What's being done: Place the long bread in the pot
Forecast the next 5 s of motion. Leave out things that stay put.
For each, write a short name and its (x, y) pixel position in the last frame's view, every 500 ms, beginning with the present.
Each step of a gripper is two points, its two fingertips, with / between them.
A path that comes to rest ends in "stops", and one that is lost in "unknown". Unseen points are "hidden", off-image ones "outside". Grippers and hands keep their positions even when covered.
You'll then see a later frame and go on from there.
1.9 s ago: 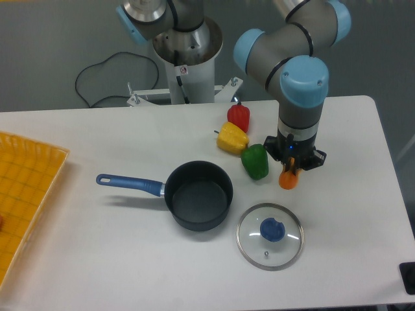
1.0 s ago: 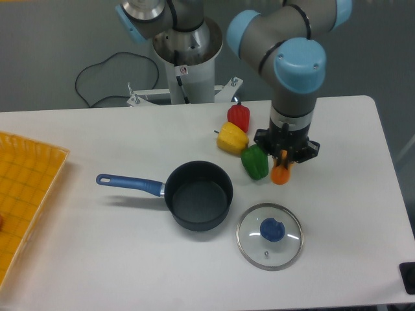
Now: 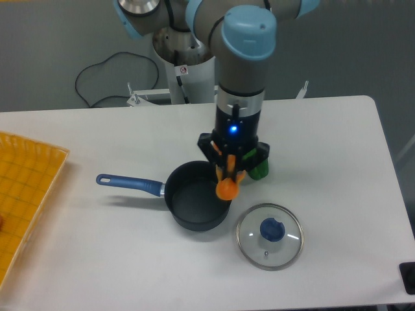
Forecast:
long bread loaf: (230, 181) (200, 191) (196, 207) (195, 216) (192, 219) (189, 219) (185, 221) (185, 237) stops
gripper: (234, 181)/(223, 179) (205, 190)/(194, 187) (201, 206)/(191, 203) (201, 216)/(190, 212) (196, 223)/(183, 219) (195, 222)/(179, 216) (201, 222)/(175, 211) (207, 223)/(170, 208) (207, 223)/(171, 209) (208, 207)/(176, 194) (209, 202)/(178, 189)

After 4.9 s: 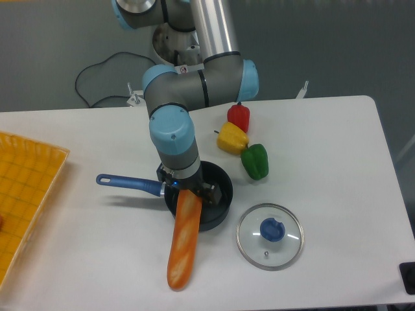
long bread loaf: (184, 238) (184, 226) (185, 214) (193, 193) (211, 161) (214, 155) (213, 165) (211, 170) (210, 172) stops
gripper: (209, 202)/(178, 189) (203, 200)/(188, 194) (198, 191)/(198, 191) (216, 163)/(216, 163) (235, 128)/(235, 128) (238, 121)/(238, 121) (234, 133)/(233, 133) (232, 149)/(227, 147) (246, 158)/(215, 144) (244, 157)/(213, 143) (262, 156)/(228, 143)

